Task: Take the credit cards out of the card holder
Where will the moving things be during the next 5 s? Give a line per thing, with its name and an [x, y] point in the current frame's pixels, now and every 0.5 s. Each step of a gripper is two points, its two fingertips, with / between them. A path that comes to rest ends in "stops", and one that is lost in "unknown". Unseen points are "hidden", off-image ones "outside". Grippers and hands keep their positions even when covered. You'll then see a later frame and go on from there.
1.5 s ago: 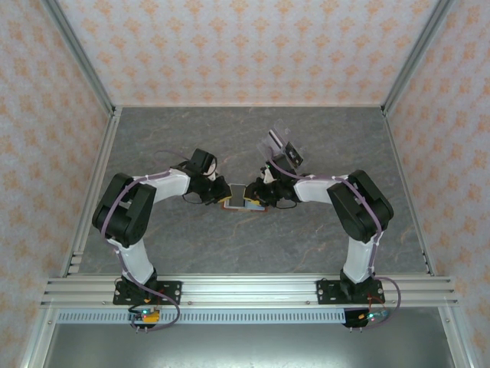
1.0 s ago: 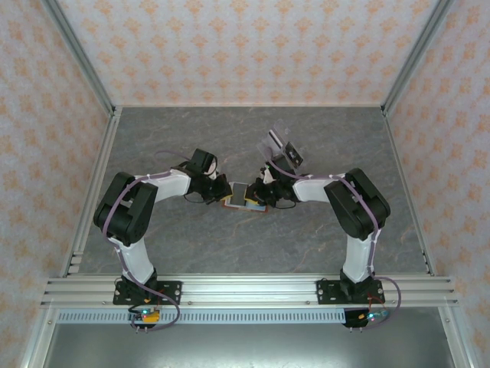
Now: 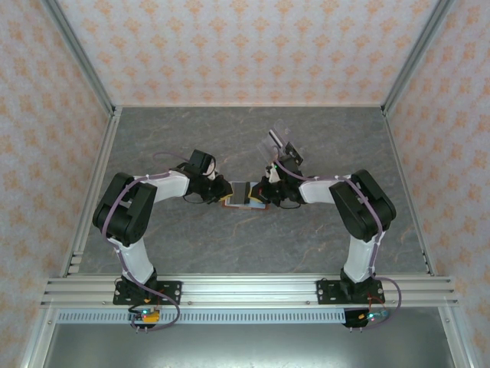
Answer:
black credit card: [253, 194] [252, 194] [252, 193] [252, 193] [253, 190] [267, 154] [288, 153] [292, 155] hidden hidden hidden
robot's left gripper: [229, 196]/[232, 194] [229, 192]/[231, 191] [234, 195]/[235, 194] [234, 195]/[234, 195] [232, 195]/[235, 193] [223, 185]/[238, 177] [203, 180]/[226, 169] [202, 181]/[224, 171] [200, 187]/[223, 177] [198, 188]/[221, 178] [191, 191]/[214, 180]
robot's right gripper: [250, 196]/[250, 196] [252, 198]/[252, 198] [249, 195]/[253, 197] [247, 192]/[251, 195] [256, 191]/[256, 191] [271, 156]/[271, 156] [295, 148]/[295, 148] [297, 147]/[297, 147] [297, 148]/[298, 148] [292, 149]/[300, 146] [256, 165]/[271, 164]

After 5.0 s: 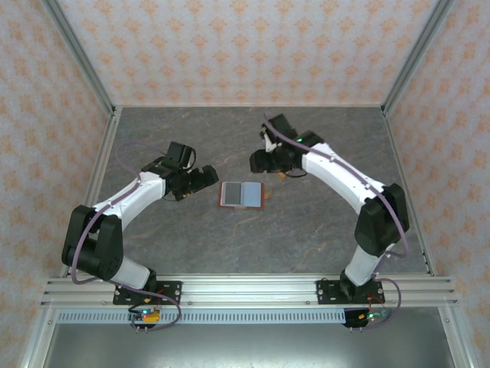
black credit card: [233, 193] [233, 193] [234, 193] [234, 192] [235, 192] [239, 193] [247, 194] stops
robot's left gripper: [191, 191]/[214, 180] [190, 193]/[213, 181] [200, 195]/[215, 186] [216, 197]/[227, 192] [224, 197]/[231, 193] [229, 196]/[235, 192] [242, 190]/[248, 186] [245, 190]/[251, 186] [240, 187]/[245, 185] [240, 192]/[244, 189] [242, 192]/[246, 189]
robot's right gripper: [255, 166]/[270, 165] [237, 194]/[249, 193] [242, 194]/[248, 194] [242, 194]/[249, 194] [242, 194]/[249, 194] [242, 193]/[248, 194] [253, 175]/[260, 178] [263, 176]/[269, 178] [258, 190]/[263, 191] stops

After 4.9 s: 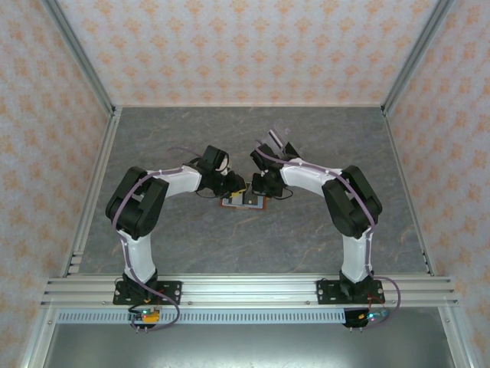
black credit card: [250, 194] [250, 193] [243, 190] [236, 187] [242, 171] [252, 153] [253, 146] [274, 145] [286, 152] [292, 156] [292, 156]
robot's left gripper: [241, 192]/[245, 189] [244, 192]/[248, 189] [245, 191]/[246, 190] [233, 186]/[235, 185] [231, 168]/[232, 168] [245, 152]/[246, 152] [247, 147]/[247, 147] [219, 167]/[234, 153] [192, 176]/[215, 164] [194, 179]/[216, 167] [195, 179]/[218, 167]
robot's right gripper: [259, 193]/[261, 193] [259, 193]/[261, 193] [259, 193]/[261, 193] [259, 192]/[262, 193] [255, 158]/[269, 164] [253, 145]/[261, 154] [255, 146]/[257, 148] [276, 144]/[276, 144] [291, 141]/[291, 141] [293, 146]/[293, 146] [293, 147]/[293, 147]

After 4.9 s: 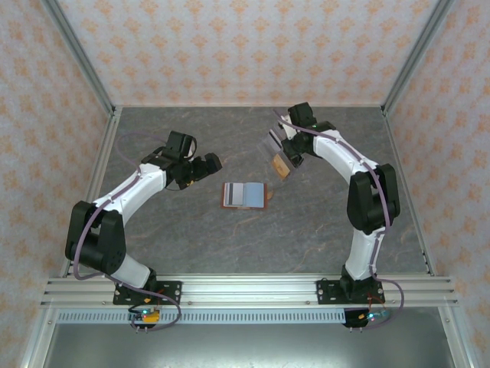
robot's left gripper: [195, 179]/[217, 167] [197, 179]/[219, 167] [198, 179]/[219, 167] [197, 179]/[219, 167] [191, 183]/[213, 171] [190, 185]/[212, 172] [193, 187]/[215, 174] [205, 186]/[219, 179] [223, 188]/[230, 185] [227, 190]/[230, 188] [228, 192]/[230, 191]
robot's right gripper: [293, 147]/[293, 147] [294, 148]/[294, 148] [294, 151]/[296, 150] [292, 145]/[303, 142] [251, 173]/[266, 170] [238, 194]/[250, 192] [242, 193]/[249, 192] [244, 188]/[252, 188] [243, 185]/[247, 187] [242, 187]/[245, 189] [243, 189]/[246, 191]

